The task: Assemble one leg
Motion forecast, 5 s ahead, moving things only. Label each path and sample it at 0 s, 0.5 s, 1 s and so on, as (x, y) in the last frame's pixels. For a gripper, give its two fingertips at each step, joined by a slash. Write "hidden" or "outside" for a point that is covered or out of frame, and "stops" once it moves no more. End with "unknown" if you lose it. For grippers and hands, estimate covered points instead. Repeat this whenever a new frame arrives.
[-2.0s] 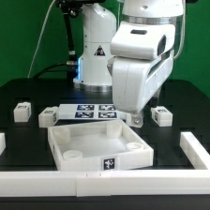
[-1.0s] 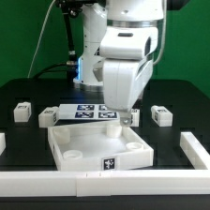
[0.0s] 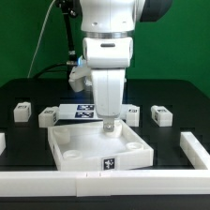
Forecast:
white square tabletop: (97, 144) (97, 144) (97, 145) (97, 146) (97, 146) (107, 148) (139, 151) (145, 152) (147, 153) stops
gripper: (108, 129)/(107, 115) (95, 133)/(88, 119) (94, 139)/(87, 125) (91, 133)/(90, 131) (91, 133)/(90, 131) (105, 134)/(105, 132) (135, 136)/(135, 134) (145, 139)/(145, 137) (146, 144)/(143, 132) (146, 145)/(143, 131) (144, 119)/(144, 108)

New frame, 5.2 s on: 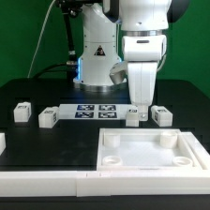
white table leg with tags: (162, 116) (162, 116) (162, 116) (162, 116) (162, 116) (162, 116) (162, 116) (162, 116) (163, 106) (164, 96) (164, 94)
gripper: (144, 118)/(144, 108) (138, 119)/(151, 109) (148, 115)/(175, 110) (151, 114)/(179, 110) (153, 114)/(180, 111) (150, 114)/(176, 111) (153, 117)/(175, 114) (158, 116)/(170, 115) (159, 108)/(171, 107) (160, 92)/(172, 90) (160, 93)/(172, 91)

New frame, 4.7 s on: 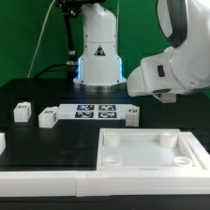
white table leg with tags: (164, 94) (163, 94) (166, 96) (162, 95) (170, 98) (184, 99) (181, 108) (182, 122) (188, 125) (187, 129) (186, 133)
gripper: (160, 93)/(172, 91) (158, 92)/(171, 91) (161, 96)/(174, 94) (156, 96)/(169, 93) (161, 96)/(175, 94) (178, 91)/(194, 88) (176, 98)/(191, 96) (173, 115)/(188, 113) (179, 117)/(195, 115) (172, 120)/(188, 118) (175, 125)/(191, 123)

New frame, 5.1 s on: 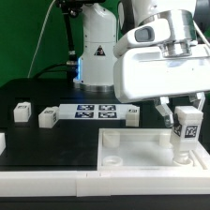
white table leg with tags: (186, 134) (186, 138) (187, 142) (187, 142) (187, 142) (187, 142) (187, 142) (187, 142) (187, 143) stops
gripper: (177, 125)/(193, 122) (177, 133)/(193, 131) (177, 134)/(192, 132) (168, 135)/(200, 131) (169, 132)/(203, 128) (166, 118)/(203, 114) (174, 121)/outside (175, 126)/outside (173, 130)/(208, 122) (182, 128)/(200, 124) (177, 127)/(197, 125)

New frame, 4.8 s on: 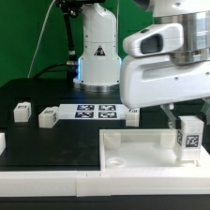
gripper: (181, 127)/(200, 124) (174, 127)/(194, 127) (186, 125)/(199, 128) (180, 122)/outside (172, 129)/outside (172, 133)/(208, 124) (181, 130)/(198, 126) (178, 129)/(197, 129) (185, 127)/(196, 131) (175, 127)/outside (170, 137)/outside

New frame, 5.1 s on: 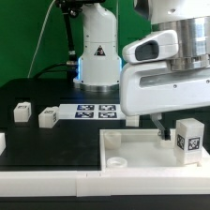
white table leg with tags: (189, 145) (186, 145) (185, 145) (186, 146) (188, 146) (189, 147) (189, 147) (188, 147) (186, 147) (185, 147) (187, 147)
gripper: (170, 138)/outside (171, 139)/(203, 133) (179, 137)/(198, 135) (172, 135)/(189, 138) (178, 132)/(187, 138) (171, 129)/(197, 141) (166, 133)/(208, 136) (166, 135)/(206, 131) (176, 134)/(195, 132) (174, 133)/(194, 135) (181, 131)/(193, 136)

